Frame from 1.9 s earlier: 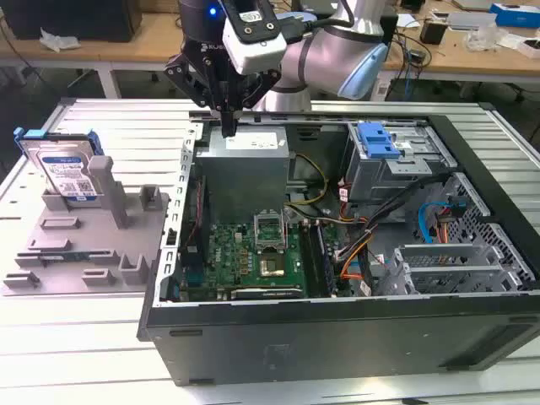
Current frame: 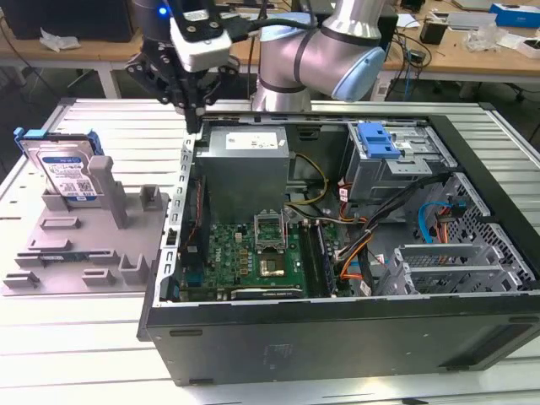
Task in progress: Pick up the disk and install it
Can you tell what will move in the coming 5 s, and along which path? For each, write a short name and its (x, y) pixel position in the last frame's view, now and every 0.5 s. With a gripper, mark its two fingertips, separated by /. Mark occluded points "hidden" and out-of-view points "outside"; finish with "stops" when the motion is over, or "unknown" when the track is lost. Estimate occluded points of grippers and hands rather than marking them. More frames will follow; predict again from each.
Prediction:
gripper: (199, 134)/(198, 134) (179, 131)/(179, 131) (149, 128)/(149, 128) (134, 125)/(134, 125) (120, 121)/(119, 121) (107, 117)/(107, 117) (91, 115)/(91, 115) stops

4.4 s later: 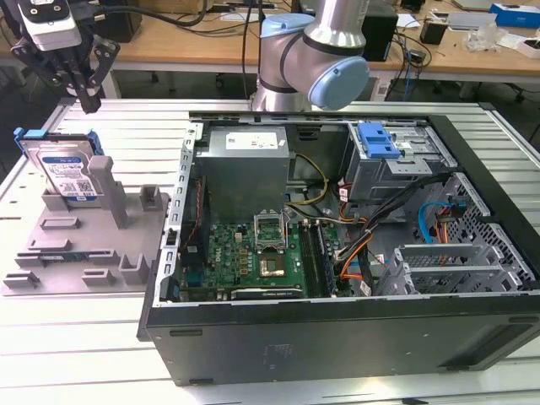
gripper: (91, 115)/(91, 115) (91, 115)/(91, 115) (90, 115)/(90, 115) (89, 114)/(89, 114) (92, 114)/(85, 115) (99, 112)/(77, 117) (99, 111)/(75, 117) (100, 109)/(72, 119) stops

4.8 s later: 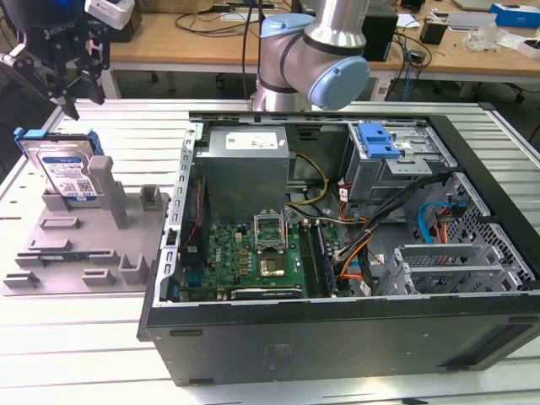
gripper: (95, 108)/(72, 121) (93, 108)/(72, 122) (91, 108)/(73, 123) (89, 109)/(74, 125) (87, 110)/(75, 126) (86, 112)/(77, 129) (85, 113)/(78, 129) (85, 113)/(77, 129) (78, 114)/(70, 130) (71, 113)/(63, 129) (60, 111)/(51, 127)

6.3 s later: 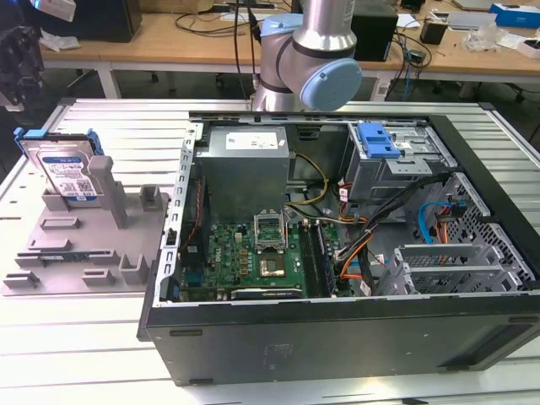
gripper: (38, 114)/(28, 129) (38, 115)/(27, 131) (38, 117)/(28, 133) (38, 120)/(28, 136) (41, 124)/(31, 140) (43, 129)/(33, 145) (44, 130)/(34, 146) (44, 132)/(35, 149) (45, 135)/(36, 151) (46, 137)/(36, 154) (46, 139)/(37, 156)

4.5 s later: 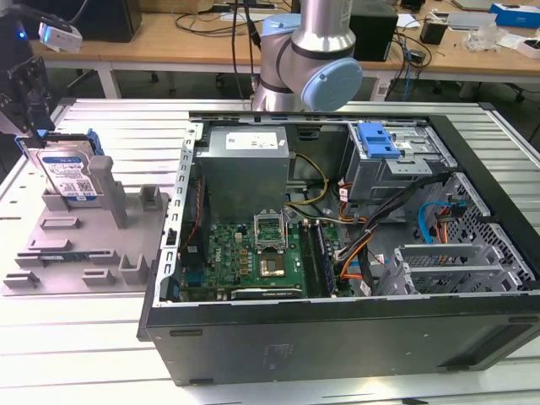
gripper: (46, 137)/(36, 154) (46, 139)/(37, 156) (47, 140)/(38, 157) (48, 142)/(39, 158) (48, 143)/(39, 159) (49, 145)/(40, 161) (50, 146)/(40, 163) (50, 150)/(42, 163) stops

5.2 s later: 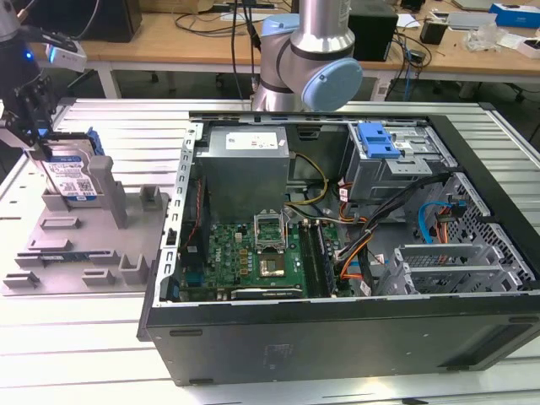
hard disk in blue caddy: (67, 168) (67, 168) (67, 168) (67, 168) (67, 168) (64, 160) (61, 153) (58, 146) (54, 133) (50, 119) (46, 109)
gripper: (50, 152)/(43, 165) (51, 152)/(43, 165) (50, 154)/(44, 165) (50, 154)/(44, 165) (50, 154)/(44, 165) (50, 153)/(43, 164) (47, 147)/(40, 158) (41, 136)/(33, 147) (33, 120)/(25, 131) (25, 105)/(17, 116) (18, 90)/(8, 100)

